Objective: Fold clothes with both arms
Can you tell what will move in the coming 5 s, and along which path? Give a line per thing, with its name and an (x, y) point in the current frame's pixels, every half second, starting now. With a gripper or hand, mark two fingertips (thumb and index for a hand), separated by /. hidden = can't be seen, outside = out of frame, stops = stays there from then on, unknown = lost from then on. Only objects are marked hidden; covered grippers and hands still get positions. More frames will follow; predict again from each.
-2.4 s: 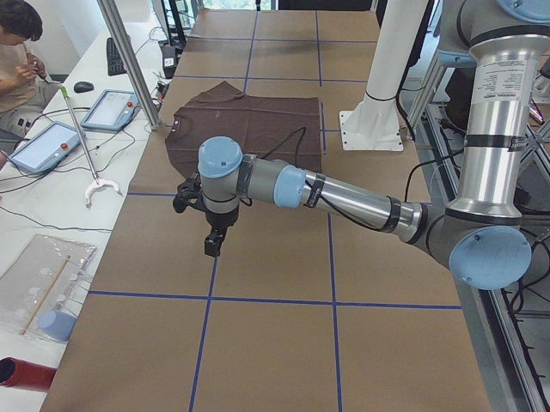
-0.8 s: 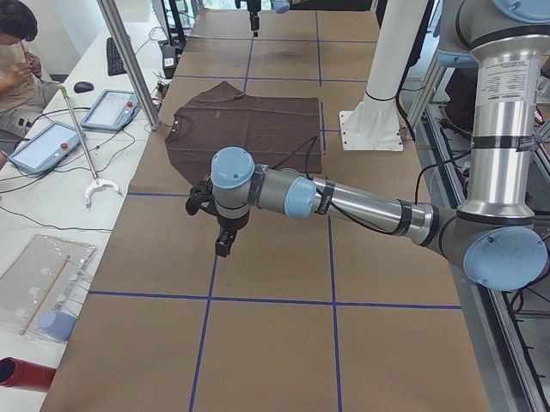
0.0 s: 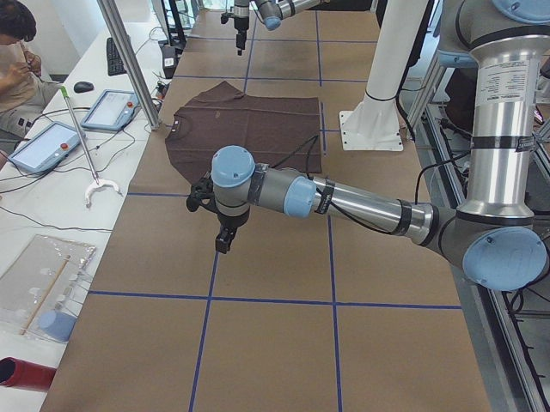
robot's left gripper: (226, 248)/(240, 221) (226, 246)/(240, 219) (226, 244)/(240, 217) (226, 243)/(240, 217) (225, 242)/(239, 216) (225, 242)/(239, 216) (225, 243)/(239, 216) (226, 242)/(240, 216) (228, 242)/(242, 215) (228, 240)/(242, 214) (226, 225)/(241, 199)
robot's right gripper: (241, 56)/(244, 51) (236, 67)/(240, 61) (224, 79)/(229, 72) (222, 83)/(227, 76) (224, 83)/(228, 78) (225, 84)/(227, 79) (225, 83)/(226, 81) (224, 86)/(225, 86) (217, 95)/(218, 94) (213, 102)/(213, 102) (213, 109)/(215, 108)

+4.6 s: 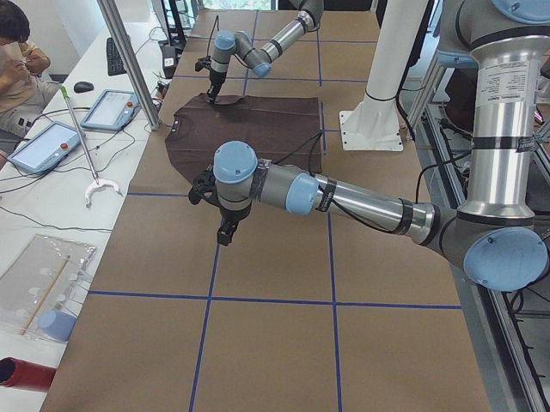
robot's left gripper: (228, 239)/(242, 212) (223, 221)/(238, 195) (214, 194)/(225, 171) (210, 176)/(216, 155) (198, 181)/(201, 163) (198, 191)/(200, 177) (199, 192)/(201, 180) (201, 192)/(203, 181) (202, 192)/(203, 183) (202, 185)/(202, 184) (201, 161)/(201, 161)
robot's right gripper: (212, 104)/(213, 103) (213, 110)/(216, 107) (224, 96)/(232, 91) (239, 69)/(245, 67) (235, 47)/(240, 46) stops

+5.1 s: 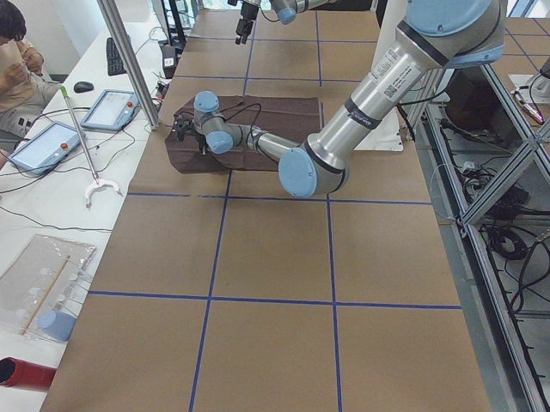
human hand on the left: (19, 64)/(23, 66) (20, 66)/(25, 69) (22, 67)/(26, 71) (22, 68)/(26, 72) (18, 72)/(23, 75) (13, 78)/(19, 80) (10, 81)/(16, 83) (13, 76)/(19, 78) (17, 70)/(22, 73) stops
robot's left gripper: (203, 154)/(203, 154) (212, 147)/(212, 146) (218, 139)/(217, 128) (242, 124)/(241, 110) (249, 119)/(248, 104) (249, 125)/(248, 111) stops
robot's right gripper: (238, 45)/(243, 44) (239, 47)/(245, 46) (240, 51)/(246, 50) (258, 64)/(266, 65) (293, 85)/(303, 83) (313, 97)/(322, 93) (315, 103)/(324, 98) (313, 103)/(321, 97) (311, 103)/(318, 97) (311, 101)/(315, 97) (311, 96)/(311, 96)

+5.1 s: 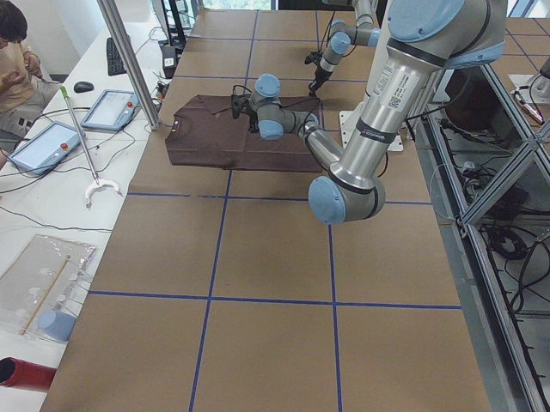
dark brown T-shirt: (246, 133) (246, 132) (247, 132) (247, 132) (247, 132) (247, 131) (248, 131) (250, 130) (245, 130) (233, 131) (230, 132)
robot's left gripper: (251, 130)/(249, 115) (269, 147)/(266, 133) (303, 165)/(298, 153) (321, 171)/(315, 161) (322, 174)/(317, 165) (320, 166)/(320, 165) (330, 147)/(330, 147) (326, 131)/(325, 131) (259, 129)/(259, 129) (216, 146)/(216, 146) (198, 155)/(198, 155)
robot's right gripper: (311, 95)/(311, 95) (311, 91)/(311, 91) (310, 90)/(311, 90) (311, 90)/(311, 90) (311, 90)/(311, 90) (310, 90)/(311, 89) (314, 84)/(315, 83) (308, 71)/(309, 71) (261, 72)/(261, 71) (226, 83)/(227, 82) (217, 87)/(217, 87)

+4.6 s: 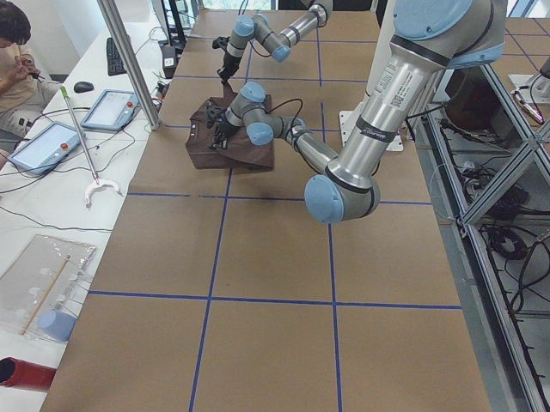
dark brown T-shirt: (231, 131) (229, 132) (228, 132) (227, 132) (227, 132) (227, 132) (242, 127) (277, 117) (295, 112) (298, 113) (300, 113)
human hand on the left: (25, 68)/(30, 70) (25, 68)/(30, 70) (24, 68)/(29, 70) (22, 64)/(28, 65) (17, 55)/(25, 54) (14, 49)/(21, 47) (18, 55)/(25, 55) (30, 77)/(36, 79) (36, 85)/(42, 89) (35, 80)/(41, 84) (35, 75)/(40, 79)
human hand on the right: (24, 61)/(29, 68) (24, 60)/(29, 67) (23, 60)/(29, 66) (23, 59)/(28, 65) (23, 58)/(26, 64) (22, 58)/(25, 64) (24, 61)/(29, 68) (29, 68)/(35, 76) (32, 71)/(38, 79) (32, 68)/(37, 76) (32, 65)/(36, 72)
robot's left gripper: (211, 149)/(211, 148) (197, 155)/(197, 154) (195, 150)/(196, 139) (197, 147)/(197, 137) (197, 148)/(197, 137) (197, 150)/(197, 139) (198, 150)/(198, 138) (202, 139)/(202, 128) (228, 122)/(227, 109) (269, 134)/(266, 121) (284, 147)/(281, 136)
robot's right gripper: (223, 84)/(224, 84) (217, 88)/(217, 87) (215, 88)/(223, 84) (246, 90)/(256, 86) (256, 95)/(266, 91) (259, 97)/(263, 95) (270, 94)/(270, 94) (312, 79)/(312, 79) (344, 75)/(345, 74) (319, 67)/(328, 63) (301, 63)/(312, 60)

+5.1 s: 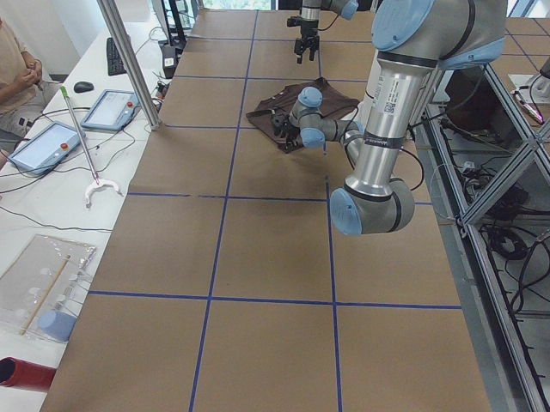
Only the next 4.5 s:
dark brown T-shirt: (301, 113) (291, 119) (282, 125) (272, 130) (258, 135) (251, 137) stops
human hand on the left: (34, 74)/(40, 77) (32, 73)/(37, 76) (29, 72)/(34, 75) (26, 71)/(32, 74) (26, 71)/(32, 73) (24, 72)/(30, 74) (21, 74)/(26, 77) (17, 76)/(22, 79) stops
robot's left gripper: (285, 148)/(282, 137) (288, 148)/(285, 140) (279, 144)/(279, 144) (224, 143)/(224, 143) (197, 135)/(197, 131) (220, 128)/(220, 116) (222, 129)/(222, 116) stops
robot's right gripper: (300, 64)/(311, 61) (298, 66)/(309, 63) (298, 66)/(309, 63) (297, 66)/(309, 63) (288, 74)/(300, 72) (284, 94)/(291, 87) (288, 115)/(289, 103) (295, 120)/(292, 107) (298, 124)/(294, 110) (295, 118)/(291, 104)

